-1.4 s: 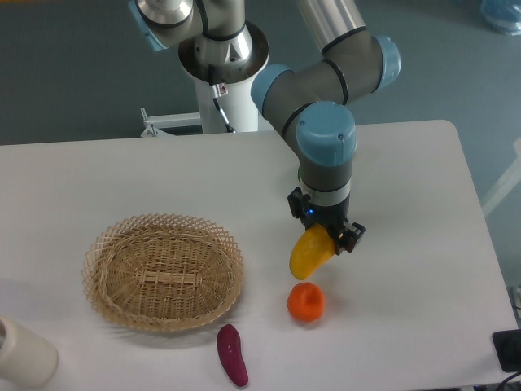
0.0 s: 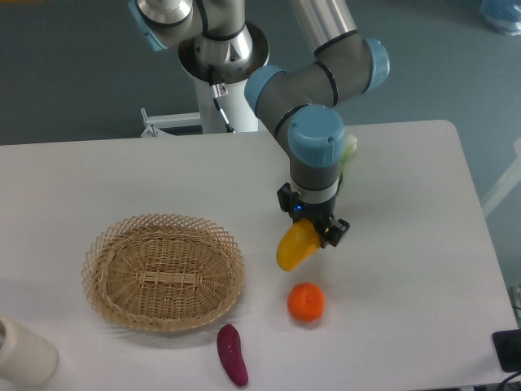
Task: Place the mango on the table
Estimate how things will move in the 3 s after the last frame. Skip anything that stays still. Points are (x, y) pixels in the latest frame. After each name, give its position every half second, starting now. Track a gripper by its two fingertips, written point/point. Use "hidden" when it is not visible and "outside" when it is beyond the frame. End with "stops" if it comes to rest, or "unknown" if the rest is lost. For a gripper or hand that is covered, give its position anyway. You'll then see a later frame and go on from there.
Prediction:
yellow mango: (300, 244) (279, 212) (258, 190) (245, 193) (240, 199) stops
gripper: (323, 241)/(304, 228) (299, 215)/(286, 199) (274, 191)/(266, 174) (258, 198)/(250, 179) (247, 210)/(233, 177) (279, 216)/(259, 181) (313, 236)/(286, 202)

